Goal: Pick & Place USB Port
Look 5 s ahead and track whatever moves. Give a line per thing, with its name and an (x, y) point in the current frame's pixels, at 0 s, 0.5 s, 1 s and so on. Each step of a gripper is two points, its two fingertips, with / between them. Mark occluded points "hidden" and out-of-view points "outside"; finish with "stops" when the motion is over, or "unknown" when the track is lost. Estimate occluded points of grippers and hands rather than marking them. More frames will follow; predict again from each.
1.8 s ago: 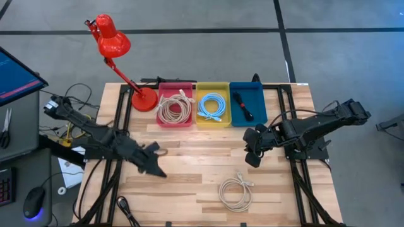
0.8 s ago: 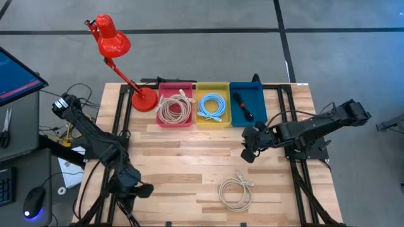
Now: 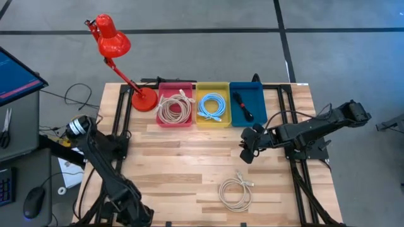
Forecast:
black bundled cable: hidden hidden hidden (128, 213) (129, 213) (131, 213) (154, 197) (178, 155) (190, 135) (193, 132) (194, 135)
robot's left gripper: (125, 226)/(125, 226) (129, 222)/(129, 222) (126, 218)/(131, 219) (126, 214)/(133, 216) (127, 219)/(132, 221) (128, 216)/(128, 216) (153, 191)/(154, 191) (179, 155)/(179, 155) (191, 132)/(191, 132) (194, 133)/(194, 133) (194, 134)/(194, 134)
robot's right gripper: (239, 145)/(240, 143) (237, 145)/(238, 143) (237, 147)/(238, 145) (237, 147)/(238, 145) (237, 147)/(238, 145) (237, 145)/(238, 143) (239, 143)/(241, 141) (237, 151)/(238, 148) (217, 136)/(218, 134) (209, 129)/(210, 125) (190, 131)/(191, 126)

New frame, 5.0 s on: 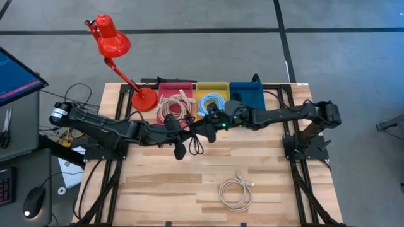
black bundled cable: (194, 135) (194, 134) (194, 134) (203, 126) (217, 112) (243, 96) (247, 101) (250, 105) stops
robot's right gripper: (190, 131)/(191, 126) (189, 129)/(189, 127) (189, 128)/(189, 128) (192, 124)/(192, 124) (210, 109)/(210, 109) (240, 94)/(240, 94) (249, 92)/(249, 92) (248, 98)/(248, 98) (246, 99)/(249, 98) (240, 105)/(242, 103) (255, 138)/(254, 136)

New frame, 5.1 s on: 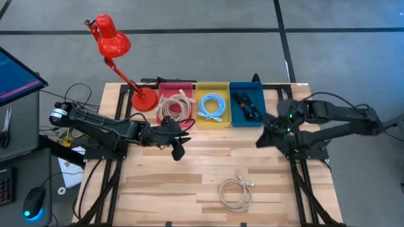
beige coiled cable: (235, 193) (235, 193) (235, 193) (235, 193) (235, 193) (238, 192) (234, 168) (223, 142) (213, 130) stops
robot's left gripper: (189, 134)/(191, 138) (189, 134)/(191, 138) (189, 134)/(191, 138) (189, 134)/(191, 138) (189, 134)/(191, 138) (189, 134)/(191, 138) (189, 134)/(191, 138) (192, 131)/(194, 133) (199, 123)/(199, 123) (198, 119)/(199, 119) (198, 119)/(199, 119)
robot's right gripper: (257, 146)/(256, 143) (257, 178)/(257, 177) (247, 186)/(246, 184) (248, 191)/(241, 181) (248, 203)/(243, 195) (249, 205)/(247, 202) (244, 189)/(243, 189) (223, 151)/(223, 151) (215, 141)/(215, 141) (213, 140)/(213, 140) (214, 138)/(214, 138)

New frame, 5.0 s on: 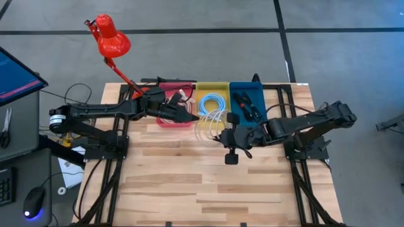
beige coiled cable: (212, 128) (212, 125) (216, 122) (218, 118) (216, 117) (214, 116) (211, 114) (208, 113) (207, 113) stops
robot's left gripper: (198, 119)/(199, 119) (198, 119)/(199, 119) (198, 119)/(199, 119) (201, 113)/(201, 113) (201, 115)/(201, 115) (201, 112)/(201, 113) stops
robot's right gripper: (214, 138)/(214, 138) (210, 132)/(210, 132) (215, 129)/(215, 129) (214, 127)/(214, 127) (210, 123)/(210, 123) (213, 124)/(213, 124) (210, 120)/(210, 120) (203, 125)/(203, 125) (203, 123)/(203, 123) (203, 125)/(203, 122) (215, 126)/(215, 123)

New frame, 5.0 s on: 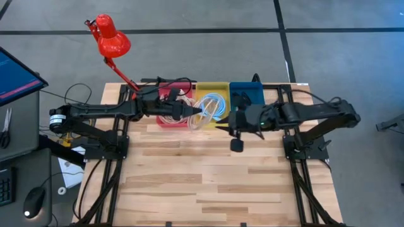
beige coiled cable: (204, 112) (194, 102) (181, 88) (182, 90) (179, 92) stops
robot's left gripper: (201, 111)/(201, 111) (194, 100)/(194, 100) (179, 84)/(179, 84) (182, 87)/(182, 87) (181, 89)/(182, 89) (182, 91)/(185, 91) (180, 85)/(181, 86) (172, 101)/(172, 101) (159, 101)/(159, 101) (146, 107)/(146, 107) (137, 109)/(137, 109)
robot's right gripper: (215, 126)/(215, 123) (241, 124)/(241, 121) (245, 123)/(245, 120) (243, 124)/(244, 121) (243, 124)/(244, 121) (244, 124)/(245, 121) (247, 124)/(248, 123) (244, 117)/(244, 117) (253, 112)/(253, 112) (265, 111)/(265, 111) (278, 110)/(278, 110)

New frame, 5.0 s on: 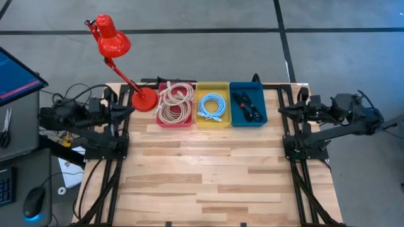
robot's left gripper: (137, 109)/(137, 109) (133, 112)/(133, 112) (136, 115)/(136, 115) (150, 125)/(150, 125) (154, 127)/(154, 127) stops
robot's right gripper: (278, 110)/(278, 110) (283, 112)/(283, 112) (280, 117)/(280, 117) (264, 125)/(264, 125) (257, 130)/(257, 130) (257, 126)/(257, 126) (254, 136)/(254, 136) (254, 145)/(254, 145) stops

